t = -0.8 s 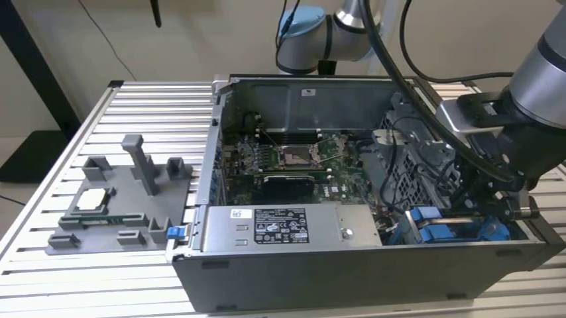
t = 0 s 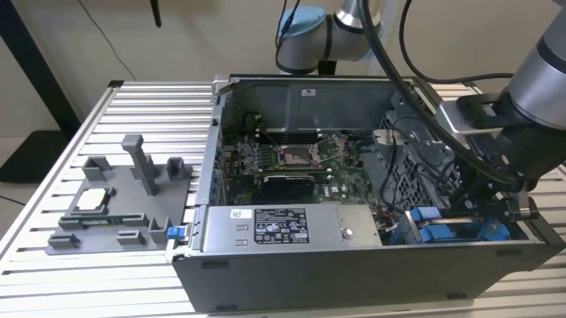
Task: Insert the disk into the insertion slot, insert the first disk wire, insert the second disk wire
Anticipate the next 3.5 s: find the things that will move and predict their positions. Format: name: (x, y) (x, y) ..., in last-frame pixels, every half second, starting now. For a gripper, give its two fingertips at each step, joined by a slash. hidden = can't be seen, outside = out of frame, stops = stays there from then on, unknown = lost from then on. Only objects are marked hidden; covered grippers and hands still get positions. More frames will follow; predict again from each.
gripper: (459, 208)/(459, 208) (456, 211)/(456, 211) (449, 177)/(475, 235) (454, 167)/(482, 226) (460, 157)/(490, 217) (467, 147)/(498, 207) (470, 141)/(503, 202) (470, 141)/(503, 202)

